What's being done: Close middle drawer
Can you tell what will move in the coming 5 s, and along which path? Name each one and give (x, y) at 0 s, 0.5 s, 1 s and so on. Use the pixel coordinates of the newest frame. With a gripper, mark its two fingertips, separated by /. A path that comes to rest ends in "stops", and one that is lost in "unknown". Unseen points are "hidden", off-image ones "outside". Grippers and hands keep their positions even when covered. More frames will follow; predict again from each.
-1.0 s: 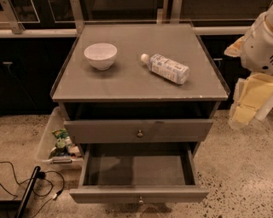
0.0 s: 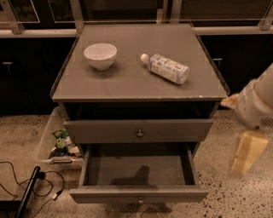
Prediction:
robot gripper: (221, 103)/(235, 173) (212, 146)/(221, 184) (202, 188)/(206, 195) (200, 187)/(203, 192) (197, 189)/(198, 194) (186, 192)/(188, 197) (181, 195)/(182, 200) (177, 198)/(179, 203) (174, 200)/(175, 206) (173, 198)/(174, 204) (172, 197)/(173, 202)

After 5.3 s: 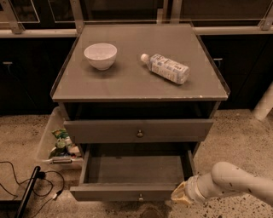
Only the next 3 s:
gray drawer with metal knob: (139, 172) (139, 168) (139, 158) (139, 154) (139, 153) (139, 150) (139, 149)
robot gripper: (171, 195)/(173, 200) (173, 187)/(173, 209) (175, 171)/(174, 204) (174, 169)/(173, 189) (175, 164)/(175, 193) (175, 159)/(174, 193) (172, 158)/(172, 188)

